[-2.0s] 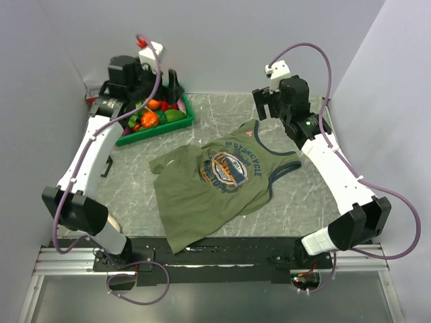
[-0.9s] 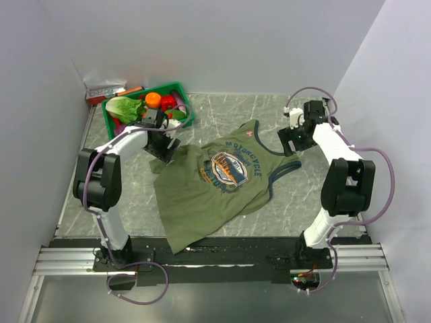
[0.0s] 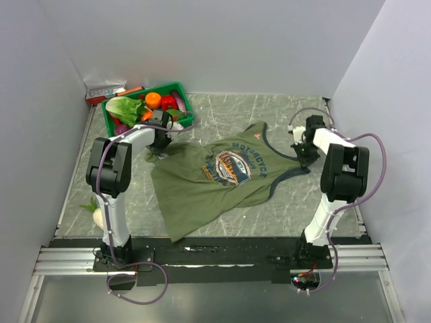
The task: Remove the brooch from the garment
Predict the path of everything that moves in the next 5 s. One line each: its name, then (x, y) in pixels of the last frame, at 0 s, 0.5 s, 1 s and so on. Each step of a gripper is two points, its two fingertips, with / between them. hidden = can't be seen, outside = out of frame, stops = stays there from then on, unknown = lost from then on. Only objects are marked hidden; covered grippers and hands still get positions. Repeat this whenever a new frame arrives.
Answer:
olive green printed tank top: (215, 178) (215, 174) (215, 174) (214, 174) (213, 174) (211, 175) (211, 175) (212, 173) (215, 170) stops
small red-pink brooch: (257, 135) (273, 144) stops
robot's left gripper: (154, 153)/(154, 153) (156, 129)/(167, 141) (165, 176)/(171, 189) (170, 204)/(171, 214) (156, 203)/(157, 213) (148, 131)/(157, 136) (149, 145)/(154, 148) (151, 126)/(151, 126) (151, 137)/(151, 137) (151, 141)/(151, 141) (150, 143)/(150, 143)
robot's right gripper: (303, 168)/(303, 168) (296, 183)/(309, 179) (291, 133)/(302, 131) (282, 126)/(290, 124) (276, 136)/(280, 134) (279, 136)/(279, 136) (280, 138)/(280, 138) (298, 118)/(298, 118) (284, 139)/(291, 138) (279, 137)/(285, 137) (281, 139)/(281, 139)

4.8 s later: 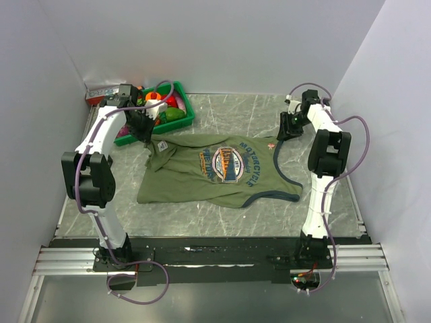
olive green printed tank top: (215, 170) (215, 168) (207, 110) (204, 128) (205, 185) (210, 182) (213, 174) (213, 173) (213, 175) (210, 182) (208, 188)
small red-pink brooch: (271, 146) (272, 140) (298, 101) (324, 123) (305, 155) (288, 148) (281, 144) (280, 144) (281, 147) (279, 156) (278, 163)
robot's left gripper: (150, 143)/(150, 143) (147, 137)/(147, 137) (119, 73)/(119, 73) (69, 58)/(69, 58) (119, 102)/(119, 102) (152, 141)/(152, 141) (155, 121)/(168, 127) (160, 173)/(168, 179) (151, 187)/(157, 193) (141, 186)/(149, 195) (173, 146)/(182, 152)
robot's right gripper: (278, 139)/(284, 139) (282, 132)/(282, 132) (317, 79)/(317, 79) (350, 101)/(350, 101) (329, 136)/(329, 136) (299, 144)/(299, 144) (291, 130)/(298, 129) (286, 162)/(288, 162) (297, 197)/(299, 196) (300, 197)/(304, 192) (278, 166)/(286, 165)

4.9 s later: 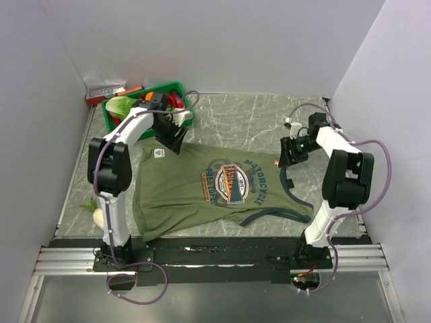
robot's left gripper: (171, 147)/(180, 153) (179, 150)/(188, 155) (180, 151)/(189, 155) (183, 152)/(192, 157) (183, 152)/(192, 157) (182, 153)/(191, 158) (182, 154)/(191, 159) (182, 155)/(191, 160) (182, 154)/(191, 159) (175, 157)/(184, 161) (198, 149)/(206, 155)
robot's right gripper: (279, 165)/(287, 164) (280, 163)/(289, 164) (280, 161)/(288, 162) (281, 163)/(289, 164) (280, 159)/(286, 160) (283, 164)/(290, 165) (283, 161)/(288, 162) (283, 161)/(283, 161) (258, 162)/(258, 162) (224, 184)/(235, 178) (241, 166)/(248, 164)

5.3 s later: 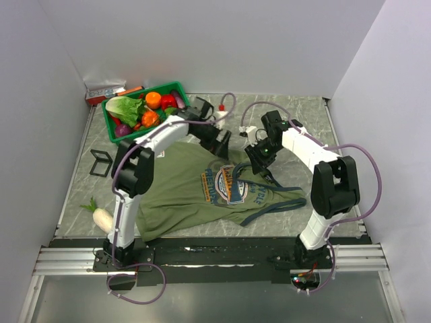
robot's left gripper: (217, 152)/(229, 159) (229, 165)/(237, 168) (232, 175)/(232, 175) (214, 167)/(225, 168) (184, 151)/(197, 150) (180, 151)/(193, 150) (181, 146)/(194, 145) (178, 146)/(191, 145) stops
robot's right gripper: (254, 173)/(257, 170) (256, 175)/(257, 173) (256, 183)/(258, 182) (258, 172)/(260, 170) (239, 177)/(240, 176) (231, 177)/(233, 176) (236, 172)/(237, 171) (240, 176)/(241, 175) stops

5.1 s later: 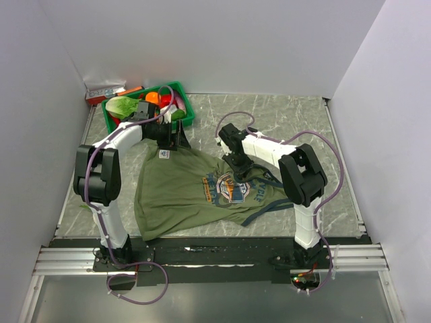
robot's left gripper: (177, 149)/(190, 147) (176, 151)/(189, 149) (176, 151)/(189, 148) (176, 151)/(188, 148) (176, 151)/(188, 148) (175, 151)/(188, 148) (175, 150)/(187, 147) (178, 150)/(190, 146) (182, 150)/(193, 149) (217, 156)/(228, 161) (226, 164)/(238, 168)
robot's right gripper: (241, 178)/(244, 176) (241, 178)/(243, 177) (241, 179)/(242, 178) (242, 178)/(243, 178) (242, 179)/(243, 178) (243, 179)/(243, 179) (244, 175)/(244, 175) (246, 175)/(246, 175) (251, 162)/(251, 162) (273, 139)/(273, 139) (294, 137)/(294, 137)

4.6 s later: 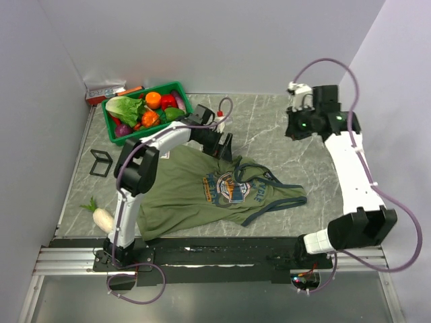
small red-pink brooch: (294, 137) (301, 143) (303, 144) (303, 144) (301, 143) stops
robot's left gripper: (221, 159)/(233, 163) (229, 165)/(240, 169) (234, 171)/(244, 175) (239, 174)/(240, 174) (246, 161)/(248, 162) (231, 160)/(241, 165) (238, 168)/(248, 173) (249, 168)/(249, 168) (249, 161)/(259, 167) (234, 165)/(239, 166) (245, 178)/(247, 178)
robot's right gripper: (286, 134)/(286, 134) (295, 138)/(295, 138) (295, 138)/(295, 138) (294, 138)/(294, 138) stops

